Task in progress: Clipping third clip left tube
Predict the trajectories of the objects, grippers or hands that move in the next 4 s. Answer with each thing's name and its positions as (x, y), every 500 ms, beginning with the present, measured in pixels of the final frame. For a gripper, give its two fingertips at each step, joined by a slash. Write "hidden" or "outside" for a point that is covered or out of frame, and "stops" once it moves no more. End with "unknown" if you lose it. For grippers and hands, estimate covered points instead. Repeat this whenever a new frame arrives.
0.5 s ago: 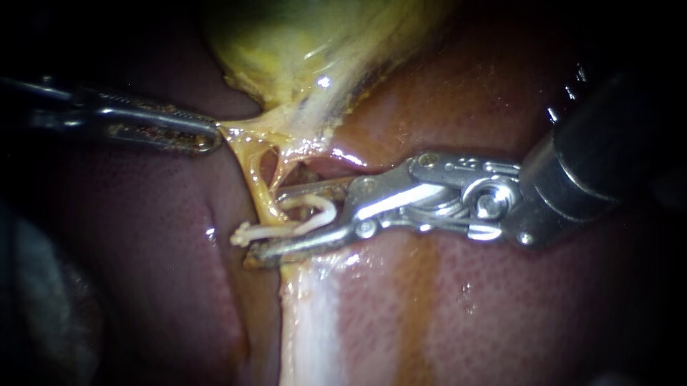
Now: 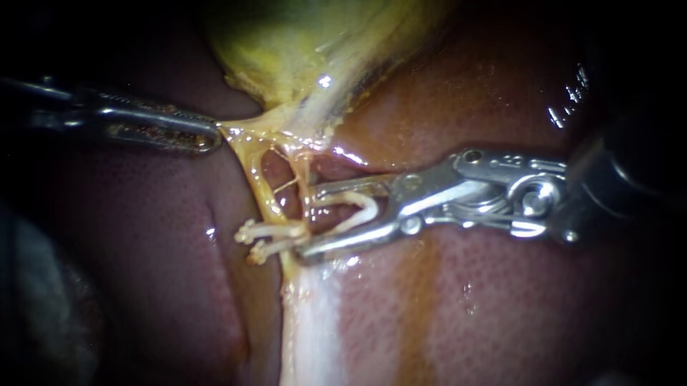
white surgical clip: (342, 220) (334, 214) (325, 209) (316, 205) (274, 205) (244, 187) (240, 168) (240, 159) (239, 150)
yellowish tissue tube: (269, 208) (269, 208) (269, 208) (268, 208) (262, 208) (259, 205) (258, 197) (261, 195) (264, 192)
white surgical clip: (270, 231) (270, 231) (269, 231) (268, 231) (265, 229) (255, 227) (252, 214) (255, 209) (259, 203)
white surgical clip: (278, 247) (277, 247) (276, 247) (275, 247) (270, 248) (264, 241) (262, 229) (264, 225) (265, 221)
right gripper: (297, 254)/(311, 193) (287, 247)/(302, 190) (277, 240)/(293, 187) (266, 233)/(283, 184) (224, 229)/(243, 184) (193, 212)/(209, 169) (190, 193)/(204, 151) (192, 176)/(202, 147) (194, 160)/(200, 143)

